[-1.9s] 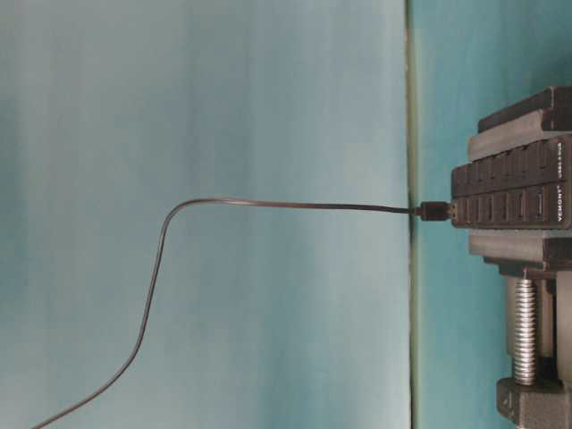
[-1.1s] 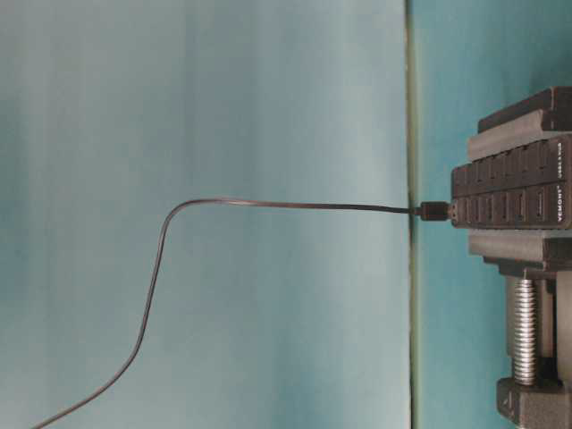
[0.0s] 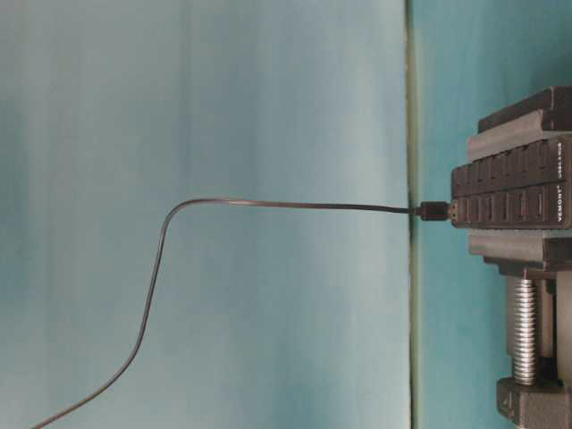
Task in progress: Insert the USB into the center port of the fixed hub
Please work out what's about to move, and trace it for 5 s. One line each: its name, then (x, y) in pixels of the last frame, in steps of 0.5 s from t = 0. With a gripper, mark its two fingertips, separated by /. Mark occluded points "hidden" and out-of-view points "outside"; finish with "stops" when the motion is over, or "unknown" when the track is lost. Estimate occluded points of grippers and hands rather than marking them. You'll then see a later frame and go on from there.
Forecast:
black robot gripper: outside outside outside outside (377, 166)/(374, 164) (390, 176)/(384, 175) (403, 186)/(395, 185) (415, 205)/(404, 202) (429, 218)/(419, 213) (435, 223)/(428, 216) (437, 220)/(433, 214)

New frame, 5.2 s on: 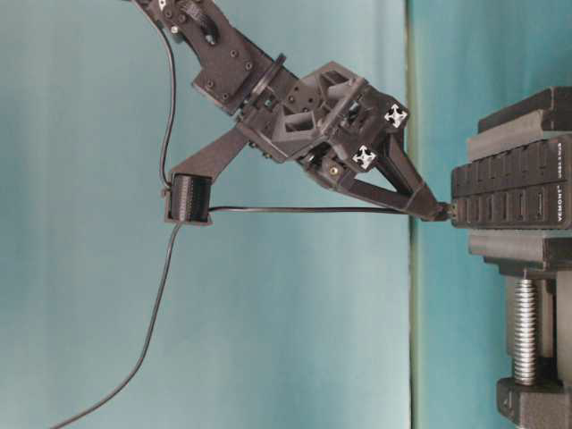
black USB plug with cable: (439, 211) (420, 214) (401, 218) (392, 207) (397, 209) (397, 215) (403, 223) (422, 221) (435, 218) (448, 215) (457, 213)
black robot gripper: (439, 216)/(435, 213) (418, 220)/(415, 216) (397, 224)/(394, 219) (386, 214)/(384, 209) (391, 216)/(389, 211) (392, 222)/(389, 216) (397, 229)/(395, 223) (417, 228)/(414, 222) (431, 224)/(427, 219) (445, 221)/(441, 216) (454, 219)/(450, 214)

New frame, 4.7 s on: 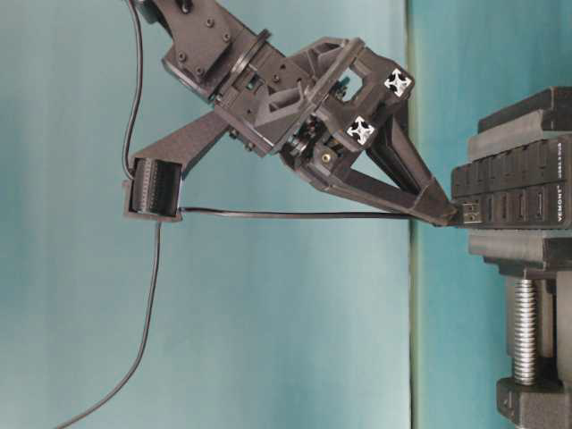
black USB plug with cable: (454, 214) (459, 212) (463, 211) (465, 210) (469, 210) (472, 210) (476, 209) stops
black robot gripper: (451, 220)/(447, 214) (456, 219)/(452, 213) (461, 217)/(456, 212) (465, 216)/(460, 210) (470, 216)/(465, 210) (475, 216)/(470, 211) (483, 216)/(477, 210) (489, 215)/(482, 209) (492, 214)/(484, 209) (493, 211)/(478, 207) (484, 204)/(462, 202)

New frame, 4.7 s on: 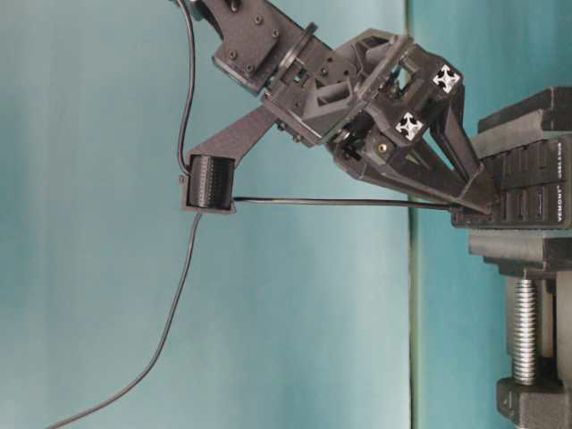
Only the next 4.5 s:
black robot gripper: (494, 208)/(474, 206) (477, 201)/(453, 200) (459, 194)/(432, 194) (441, 187)/(412, 188) (434, 176)/(406, 179) (427, 166)/(399, 170) (426, 157)/(397, 163) stops

